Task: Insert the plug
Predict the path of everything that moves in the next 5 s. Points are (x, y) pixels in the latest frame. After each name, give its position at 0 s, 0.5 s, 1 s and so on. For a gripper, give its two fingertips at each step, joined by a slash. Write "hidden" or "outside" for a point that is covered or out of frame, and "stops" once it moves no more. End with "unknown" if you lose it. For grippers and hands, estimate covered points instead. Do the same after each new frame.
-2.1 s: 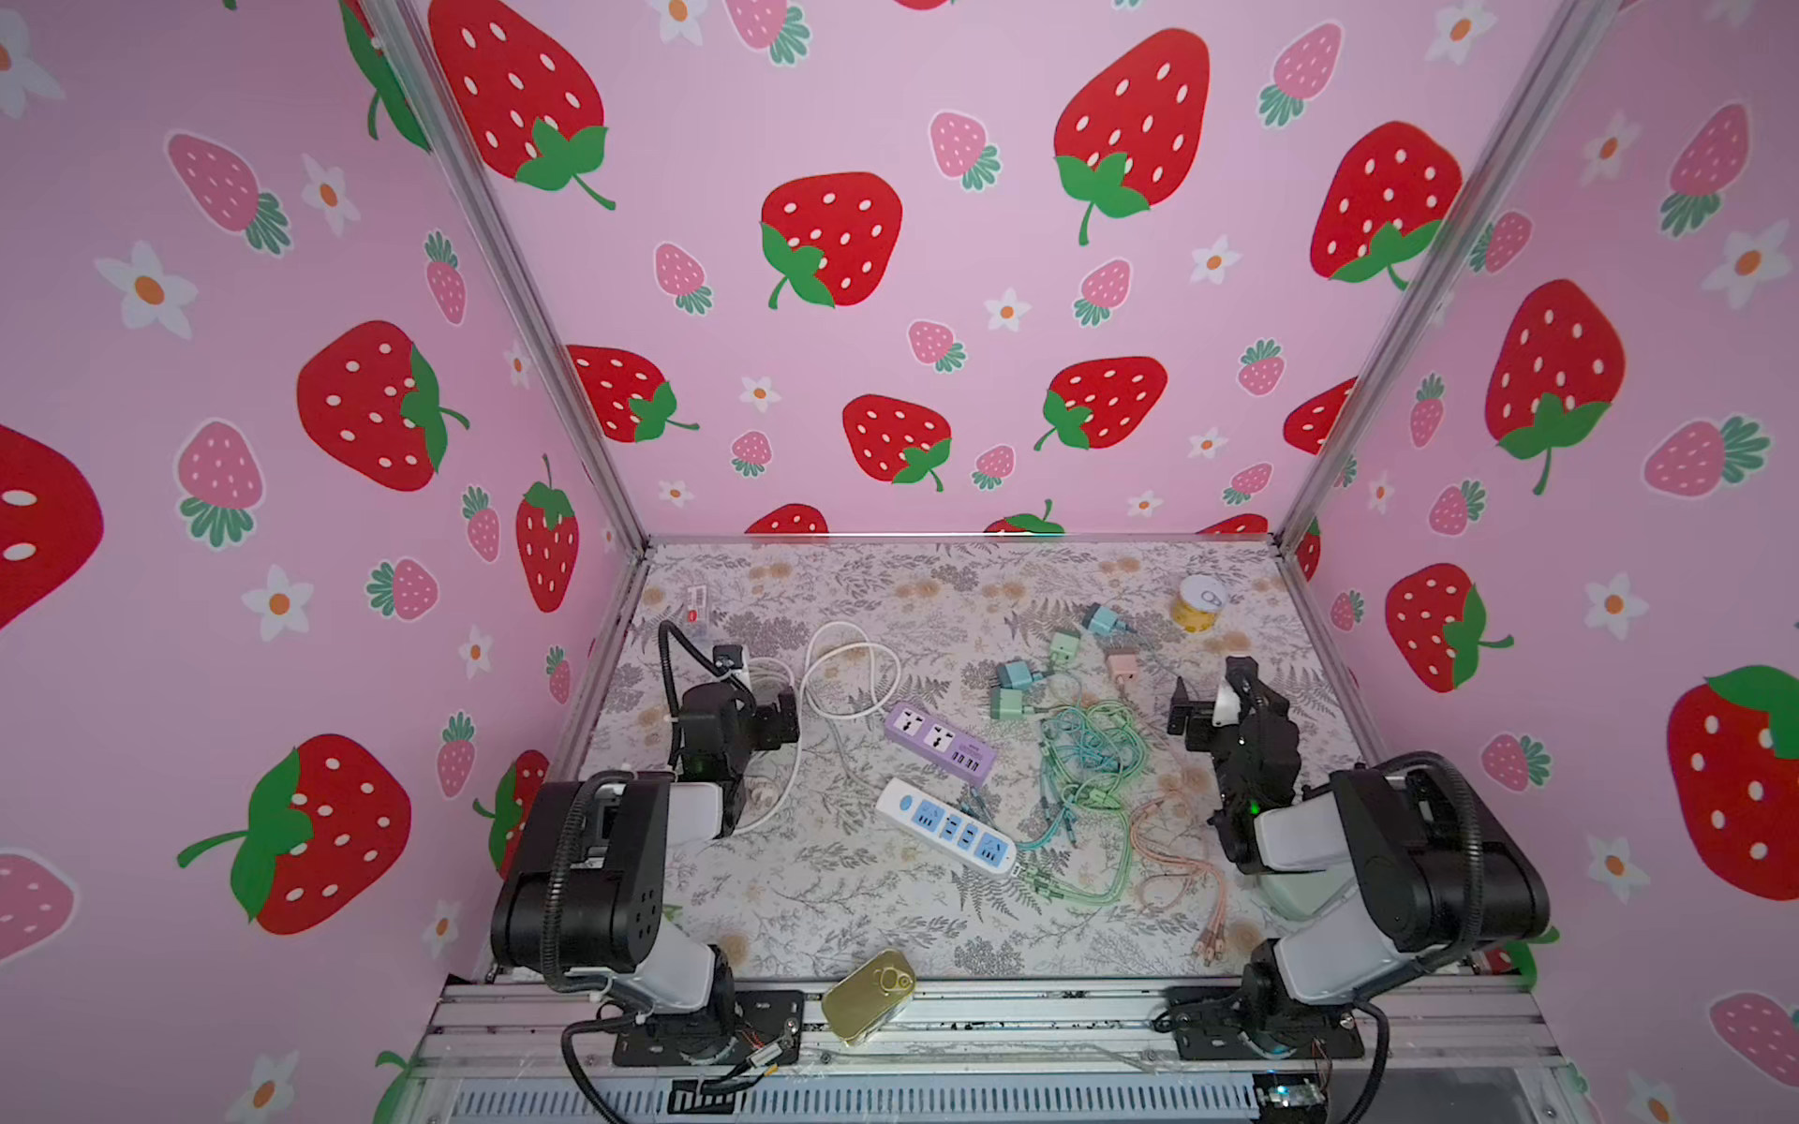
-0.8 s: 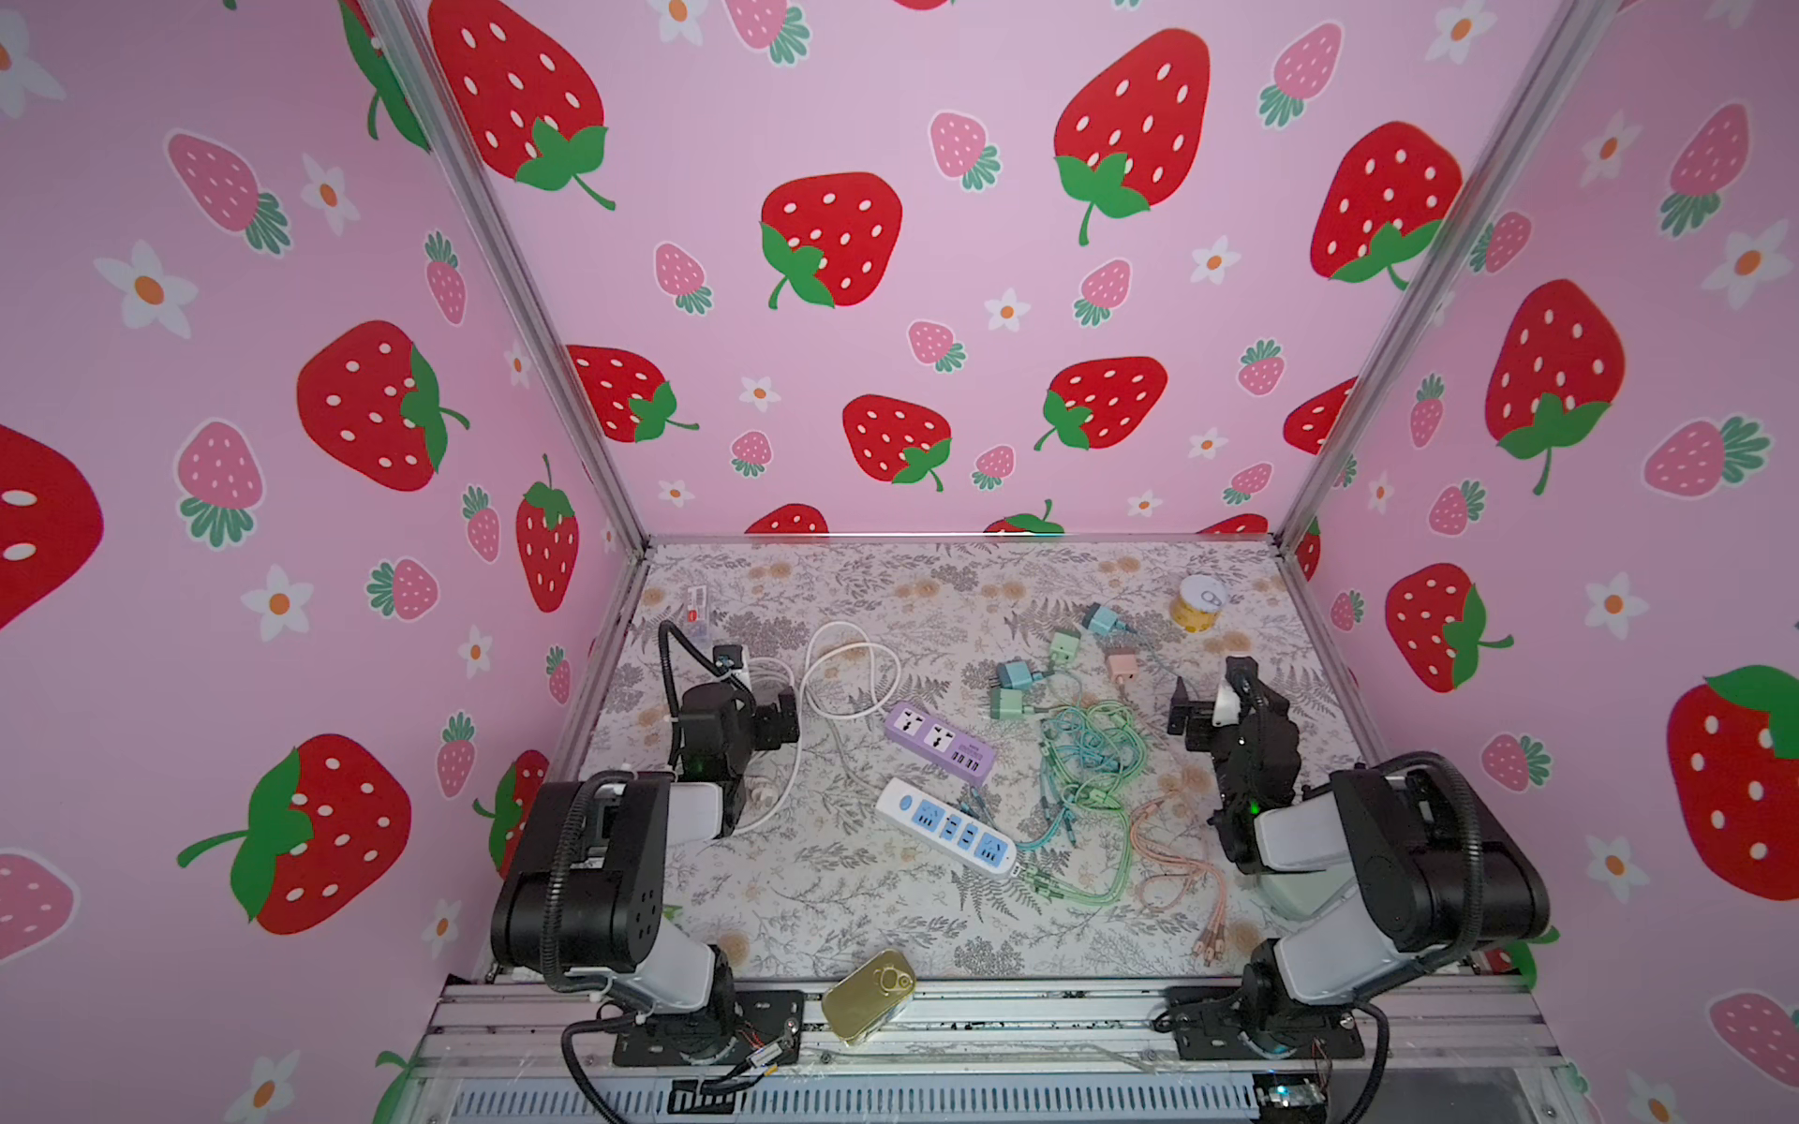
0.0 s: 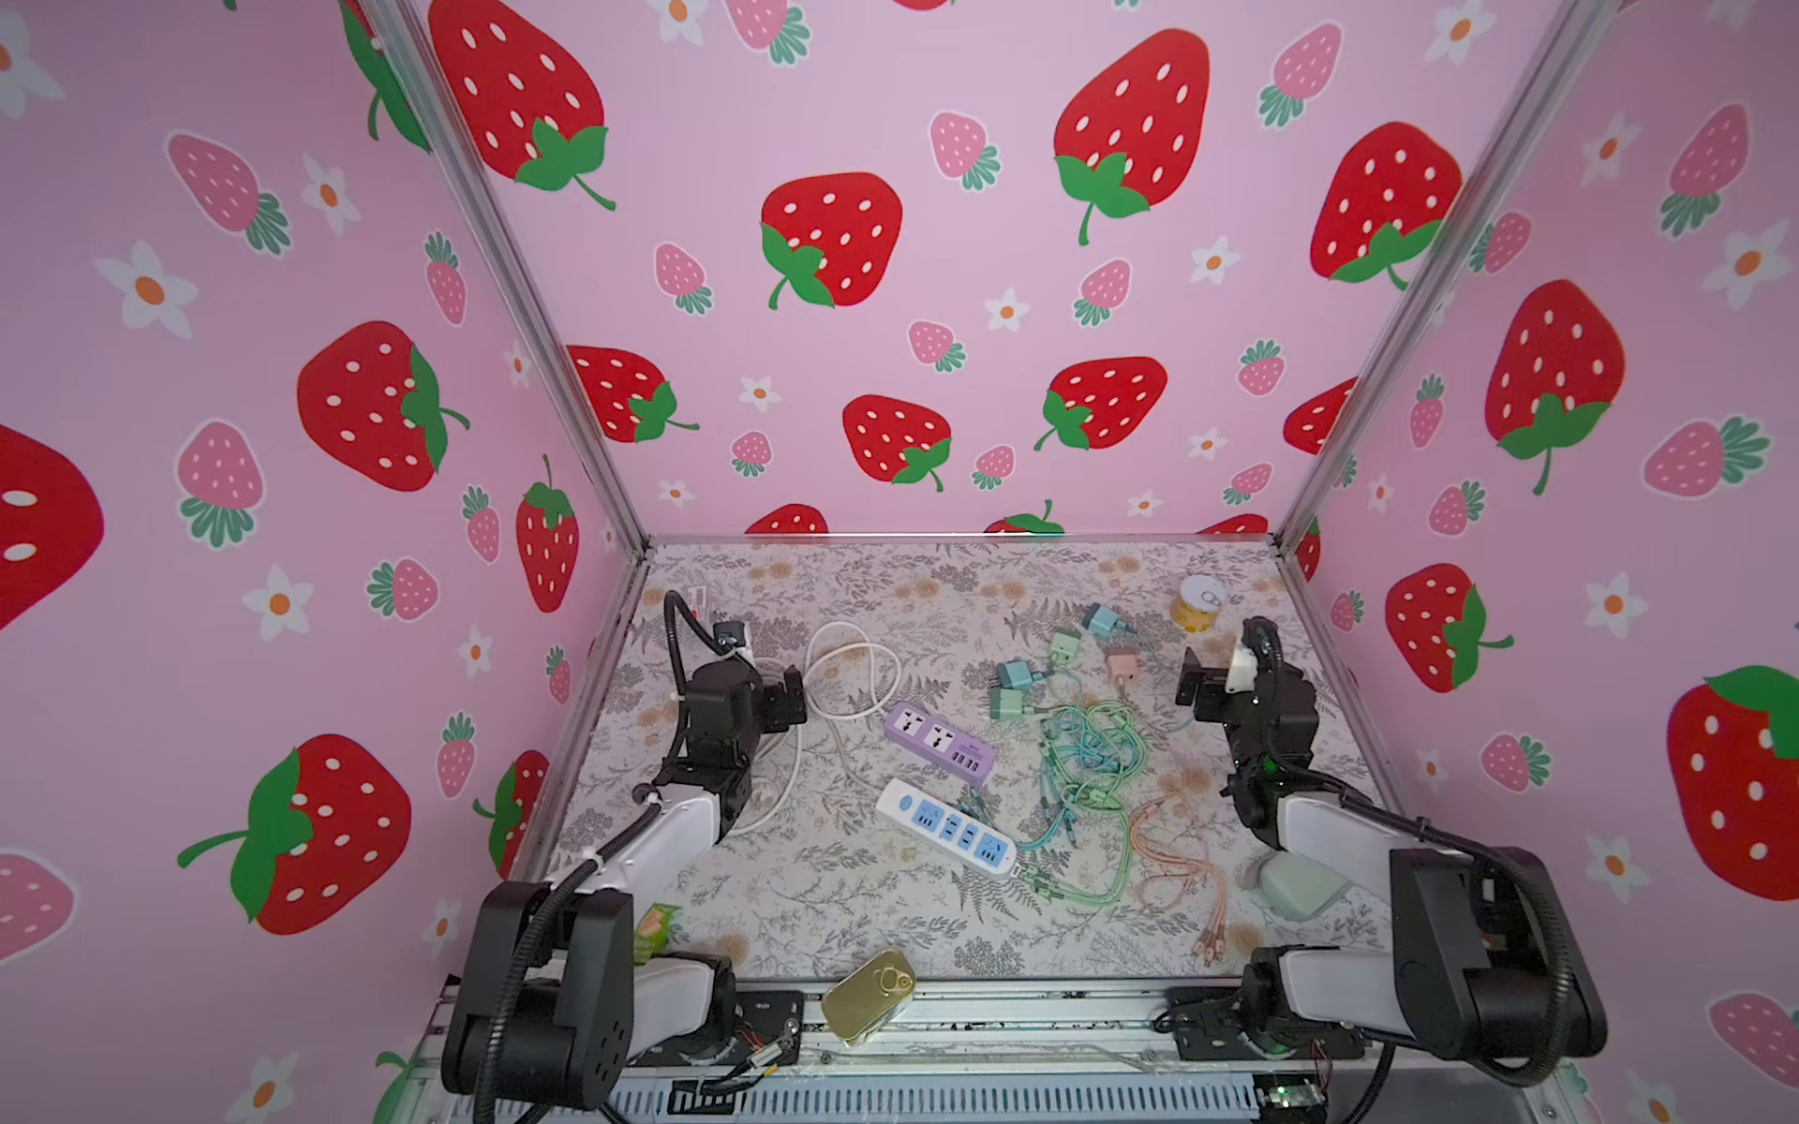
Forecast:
pink charger plug: (1121, 669) (1121, 669) (1121, 669) (1121, 669) hidden hidden hidden hidden hidden (1105, 583) (1055, 606)
pink cable: (1172, 857) (1172, 857) (1172, 857) (1172, 857) (1172, 857) (1172, 857) (1172, 855) (1172, 852) (1171, 817) (1160, 785) (1144, 766)
left gripper: (798, 672)/(801, 714) (829, 669)/(832, 717) (838, 669)/(838, 719) (842, 680)/(840, 731) (840, 688)/(838, 738) (840, 691)/(838, 742) (844, 692)/(840, 742) (849, 694)/(843, 742) (865, 687)/(858, 726) (891, 666)/(880, 688) (917, 645)/(911, 656)
right gripper: (1186, 652)/(1181, 697) (1178, 638)/(1175, 674) (1155, 629)/(1152, 666) (1121, 644)/(1122, 679) (1111, 649)/(1113, 683) (1107, 651)/(1107, 683) (1109, 645)/(1110, 676) (1110, 636)/(1113, 667) (1117, 596)/(1127, 630) (1098, 582)/(1109, 611) (1054, 612)/(1040, 623)

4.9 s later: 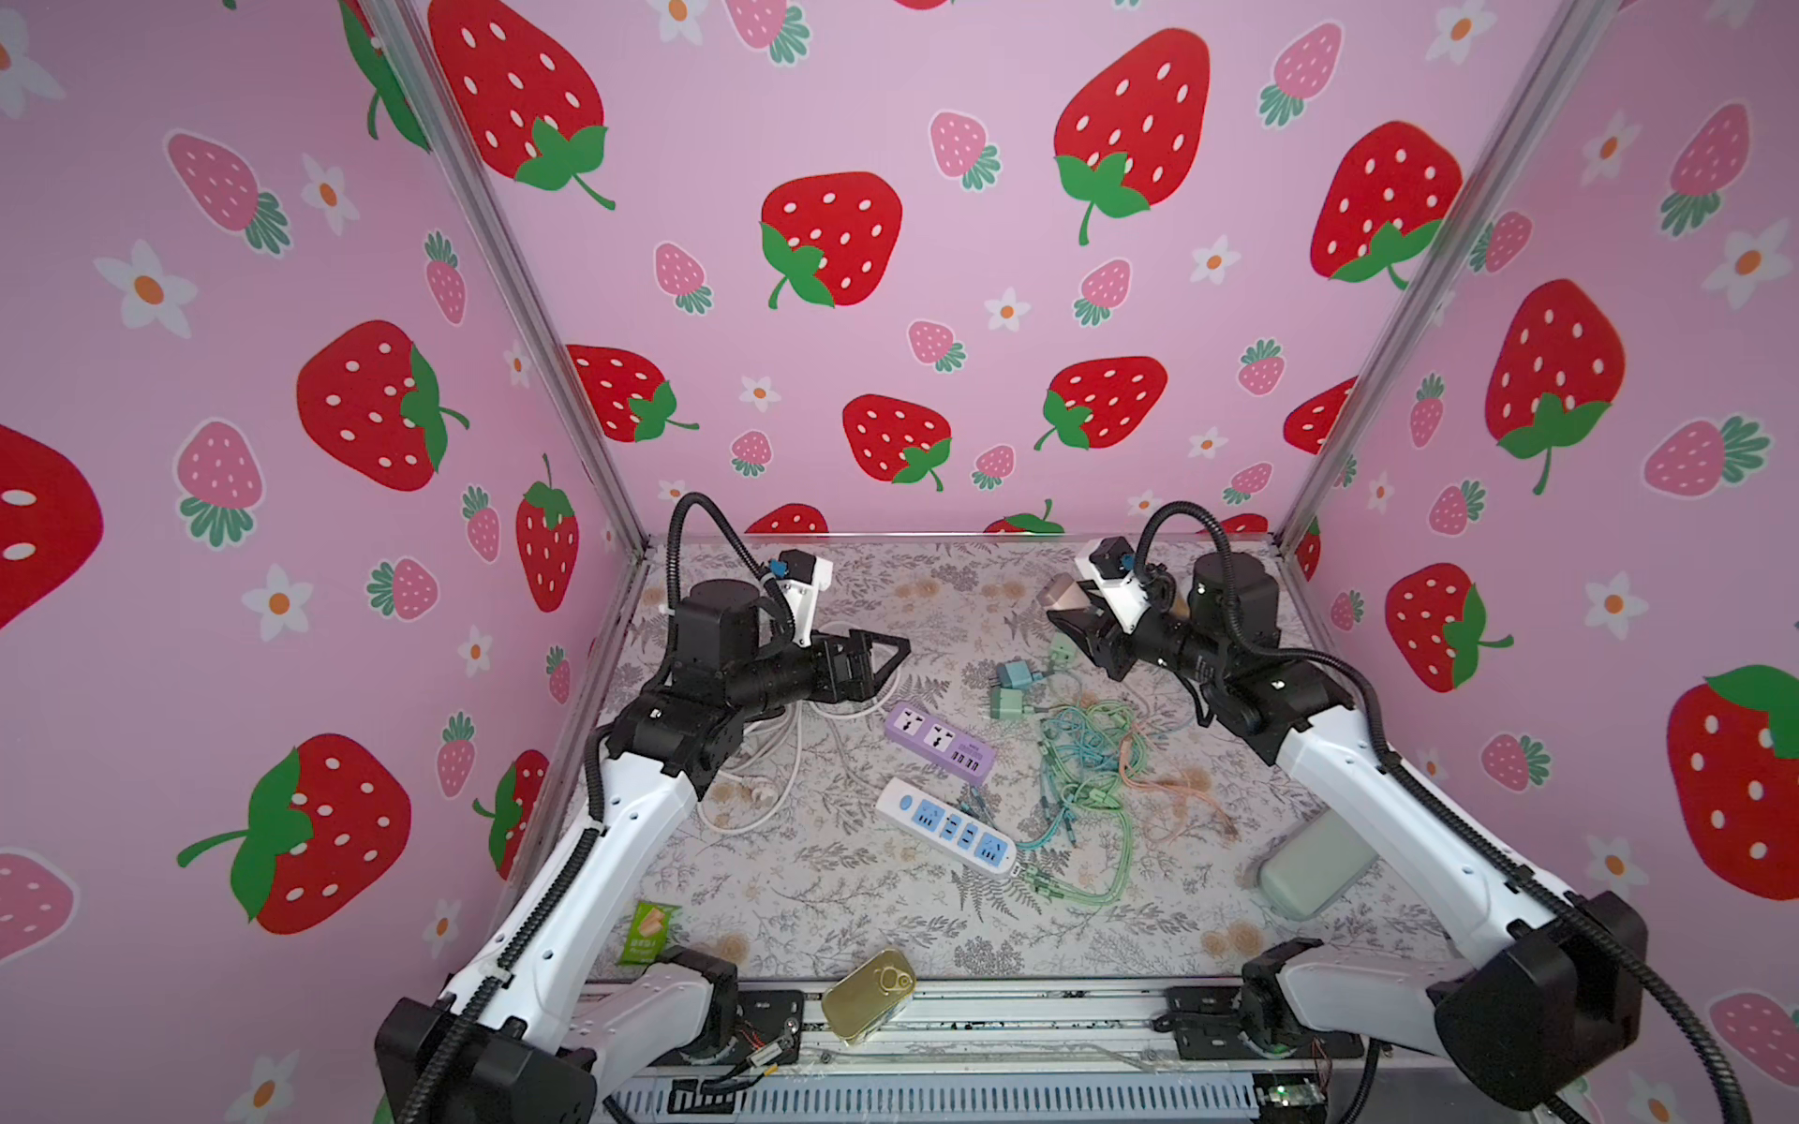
pink charger plug: (1062, 599) (1023, 636) (998, 656) (986, 665) (982, 666) (983, 666) (986, 640) (990, 600) (994, 590) (992, 604) (998, 615)
pink cable: (1147, 767) (1133, 760) (1124, 759) (1121, 781) (1113, 803) (1106, 811) (1099, 808) (1086, 791) (1072, 770) (1048, 756) (1046, 753)
left gripper: (911, 643)/(905, 655) (941, 651)/(936, 659) (966, 654)/(963, 665) (977, 657)/(974, 668) (976, 658)/(973, 669) (978, 660)/(975, 671) (978, 634)/(975, 645) (980, 596)/(977, 607) (983, 587)/(980, 598) (981, 601)/(978, 615) (984, 613)/(984, 629)
right gripper: (1062, 604)/(1048, 615) (1020, 642)/(1006, 655) (993, 664)/(979, 678) (980, 673)/(964, 687) (978, 674)/(961, 688) (980, 677)/(964, 691) (1032, 627)/(1002, 665) (1035, 622)/(1014, 665) (1016, 621)/(1006, 657) (1009, 604)/(1001, 629) (1009, 610)/(1001, 629)

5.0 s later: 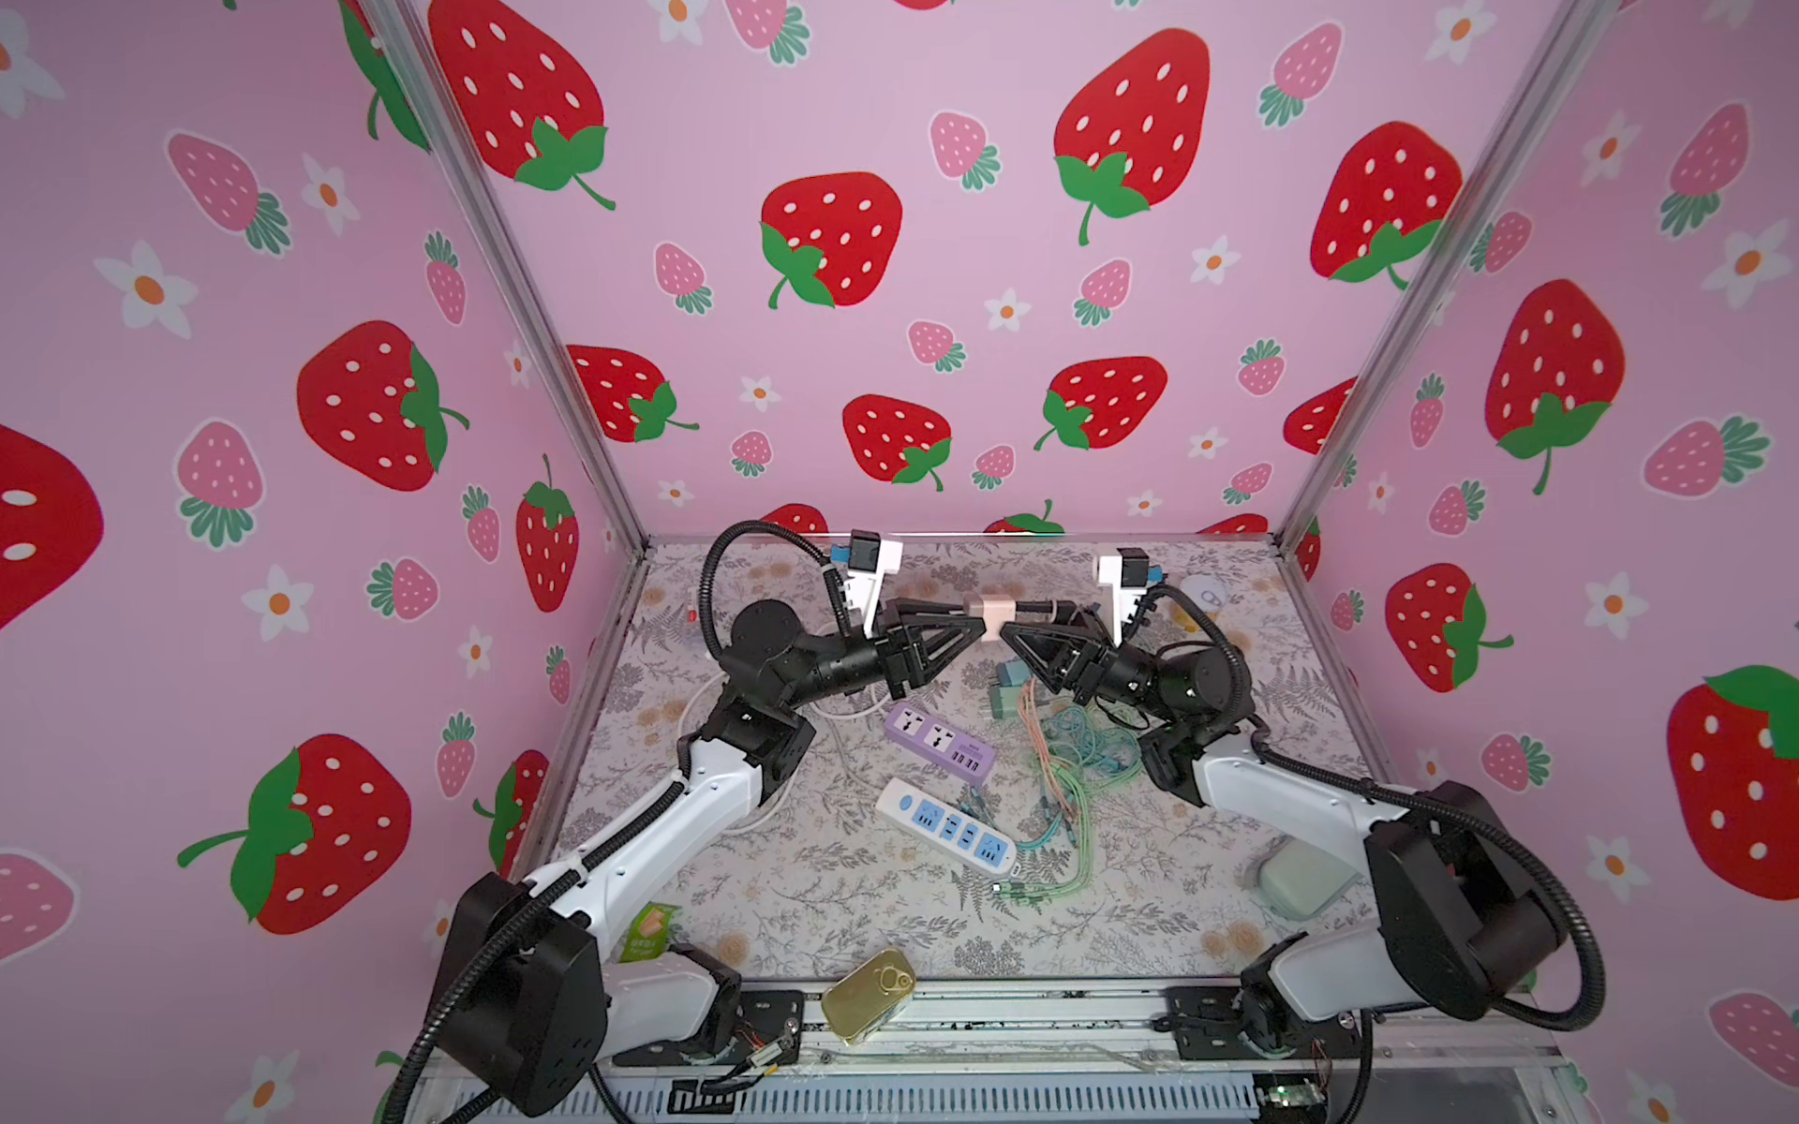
pink charger plug: (998, 615) (998, 617) (995, 622) (997, 617) (1015, 585) (1048, 556) (1071, 537) (1077, 531) (1085, 535) (1082, 537) (1039, 542)
pink cable: (1046, 753) (1046, 751) (1044, 750) (1051, 740) (1065, 712) (1091, 686) (1107, 666) (1110, 658) (1126, 662) (1105, 655) (1089, 655)
left gripper: (984, 613)/(984, 629) (984, 615)/(984, 631) (979, 619)/(982, 636) (959, 617)/(975, 640) (917, 632)/(944, 656) (897, 652)/(930, 669) (953, 694)/(984, 711) (1034, 688)/(1054, 702) (1067, 696)/(1084, 709) (1027, 683)/(1039, 694) (930, 683)/(938, 698)
right gripper: (1009, 610)/(1001, 629) (1009, 612)/(999, 629) (1006, 616)/(993, 633) (1010, 610)/(996, 627) (1029, 577)/(1015, 594) (1062, 548)/(1048, 565) (1085, 528)/(1068, 548) (1091, 523)/(1074, 542) (1099, 527)/(1082, 546) (1098, 528)/(1081, 548) (1053, 537)/(1039, 553)

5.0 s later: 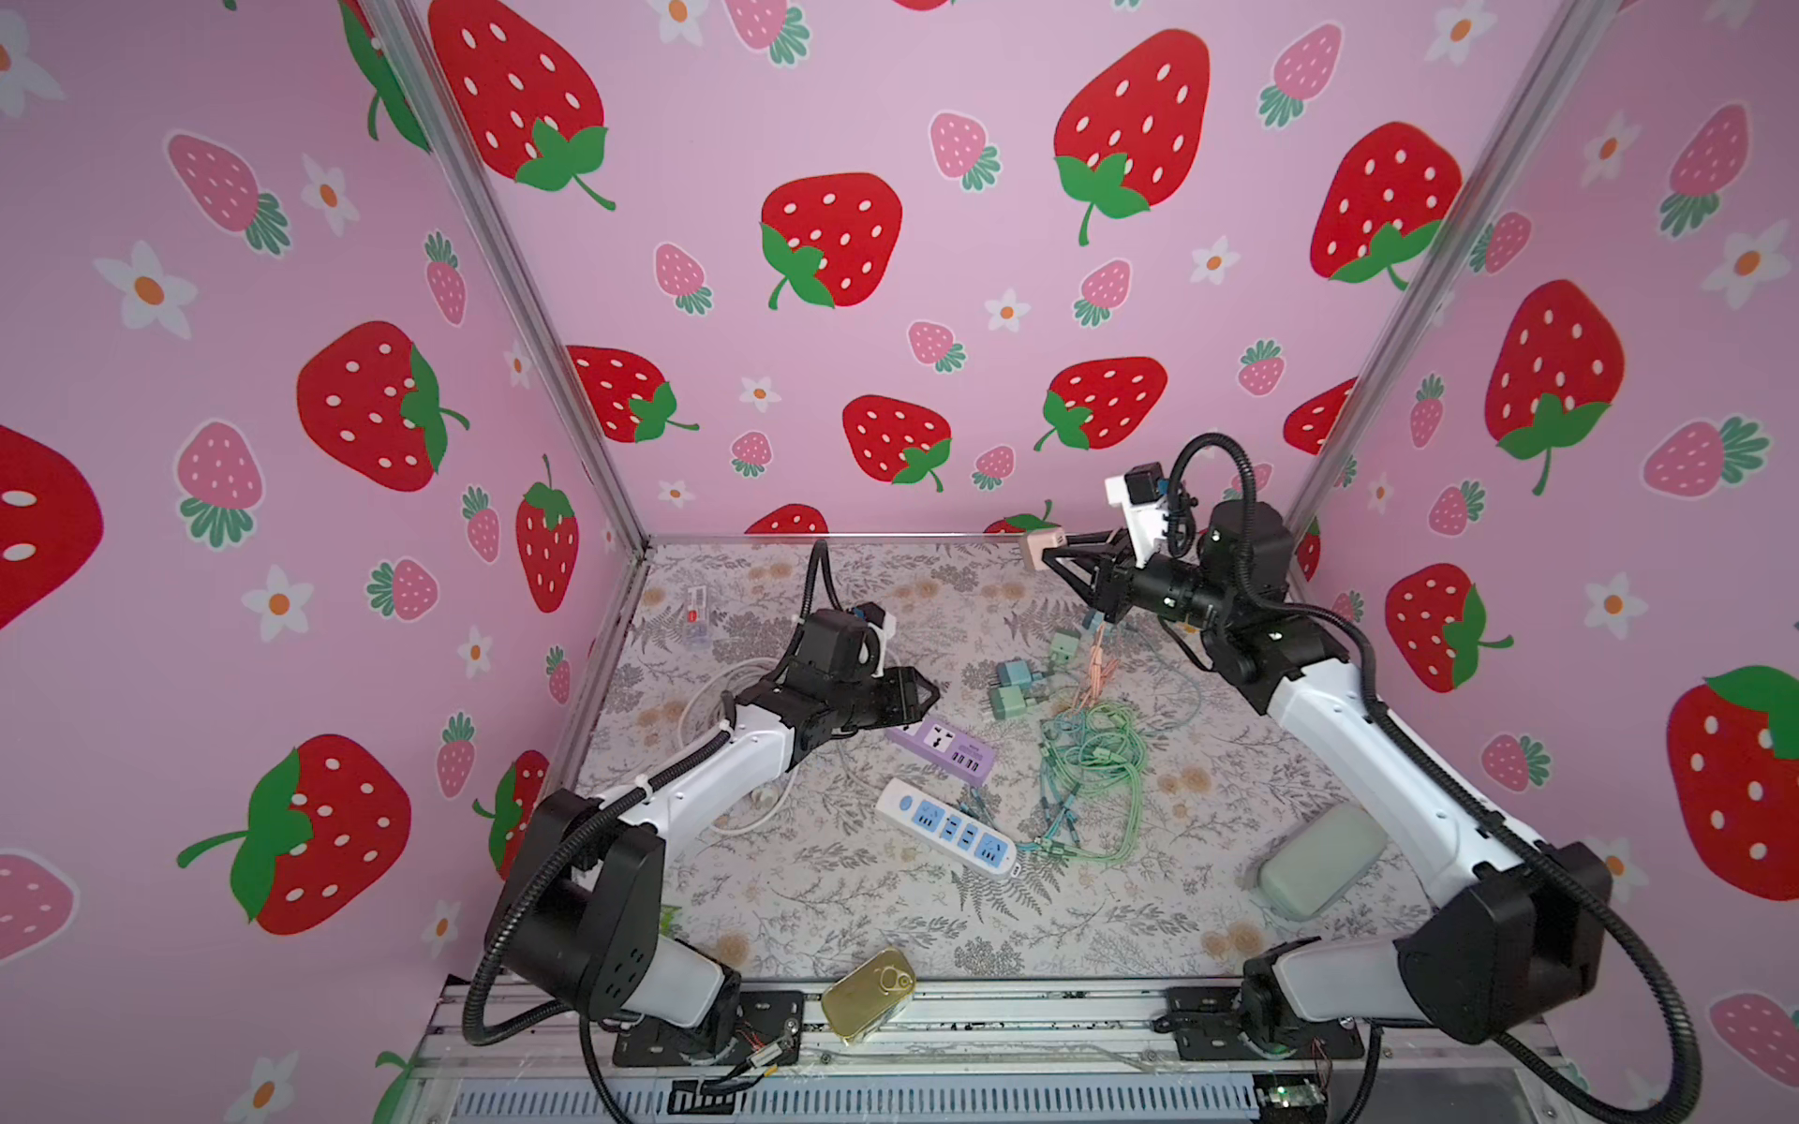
pink charger plug: (1043, 545) (981, 503) (948, 539) (944, 587) hidden hidden hidden hidden hidden hidden hidden
pink cable: (1093, 658) (1024, 615) (995, 602) (975, 624) hidden hidden hidden hidden hidden hidden hidden
left gripper: (933, 683)/(942, 697) (881, 693)/(887, 712) (877, 704)/(882, 723) (880, 711)/(889, 730) (884, 709)/(892, 727) stops
right gripper: (1057, 540)/(1043, 556) (995, 497)/(981, 512) (960, 533)/(948, 550) (952, 590)/(940, 605) (941, 634)/(930, 650) (930, 664)/(919, 683) (924, 674)/(915, 694) (921, 679)/(913, 698) stops

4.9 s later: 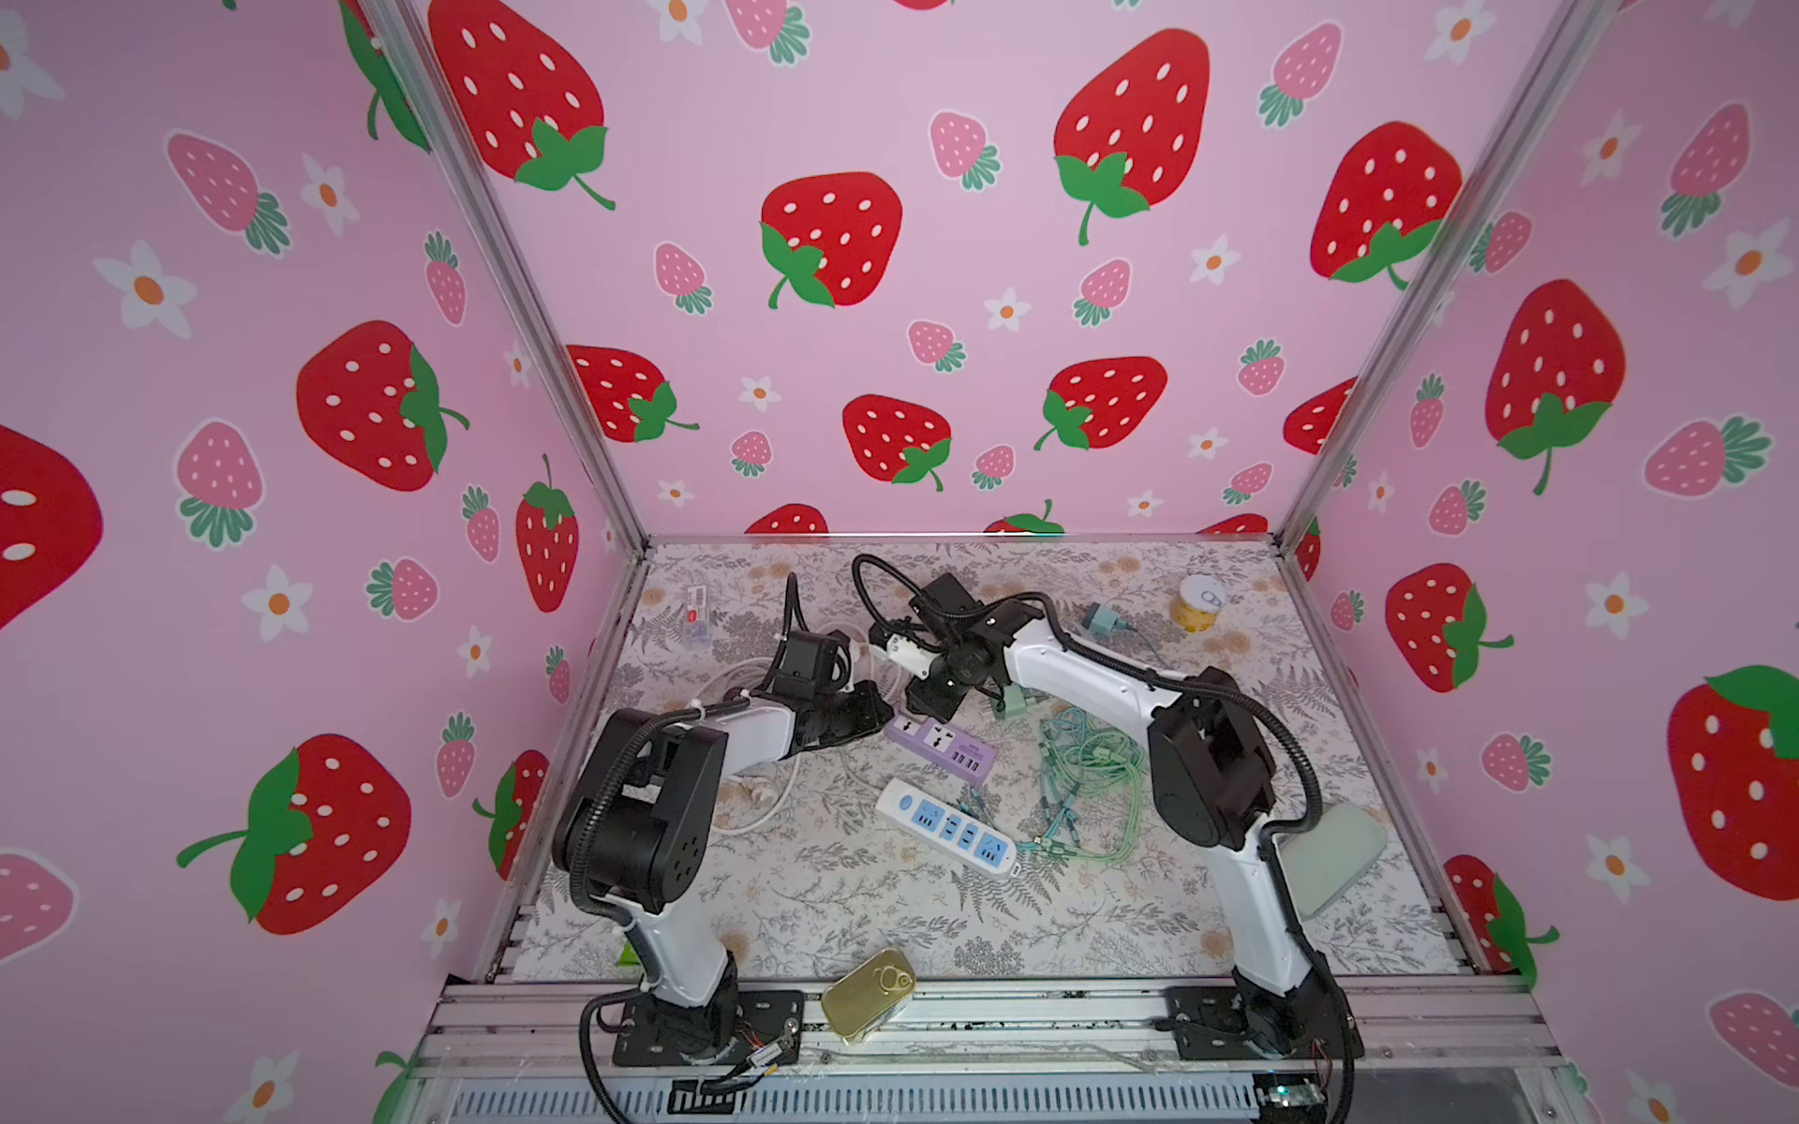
left gripper: (885, 700)/(894, 717) (885, 700)/(894, 717) (885, 701)/(893, 718) (883, 704)/(892, 720) (878, 705)/(887, 722) (867, 703)/(876, 720) (863, 702)/(869, 719) (863, 700)/(869, 719) (862, 699)/(870, 717) (858, 698)/(862, 719) (852, 702)/(849, 728)
right gripper: (914, 688)/(908, 708) (910, 692)/(910, 713) (908, 695)/(912, 718) (908, 698)/(915, 720) (909, 702)/(919, 724) (910, 706)/(925, 729) (914, 711)/(930, 733) (930, 723)/(940, 745) (959, 728)/(964, 750) (1001, 710)/(1008, 729) (1015, 694)/(1023, 714)

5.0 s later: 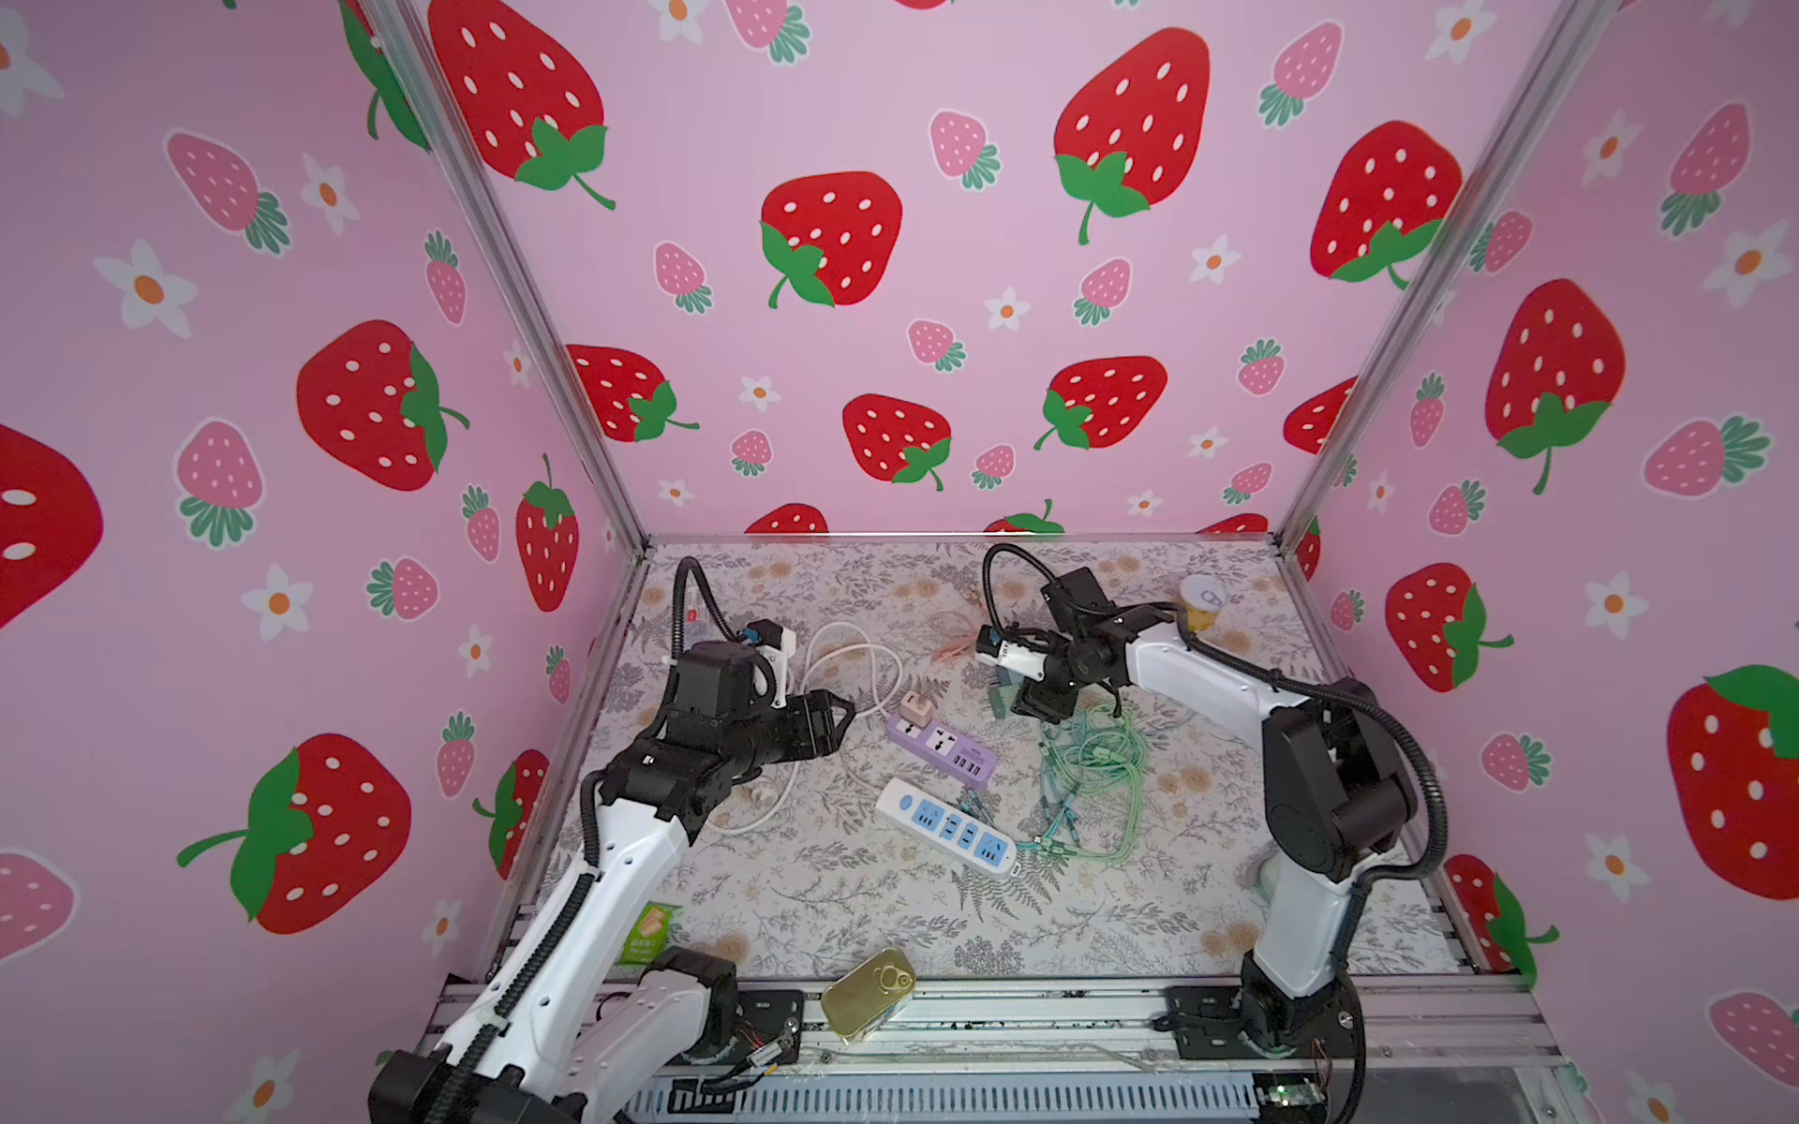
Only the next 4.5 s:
green charger plug: (1006, 702) (1006, 702) (1006, 702) (1006, 700) (1004, 695) (1003, 690) (1006, 682) (1015, 658) (1026, 643) (984, 680)
left gripper: (852, 702)/(849, 728) (845, 710)/(839, 741) (839, 718)/(829, 753) (838, 719)/(826, 756) (838, 724)/(826, 760) (838, 725)/(826, 762) (840, 723)/(829, 757) (852, 715)/(843, 742) (880, 686)/(871, 702) (916, 652)/(911, 663)
right gripper: (1015, 694)/(1023, 714) (1015, 694)/(1023, 715) (1015, 694)/(1023, 716) (1013, 692)/(1019, 714) (1010, 687)/(1013, 709) (1007, 681)/(1007, 704) (1011, 676)/(1009, 698) (1023, 654)/(1014, 674) (1032, 643)/(1018, 658) (992, 686)/(975, 702)

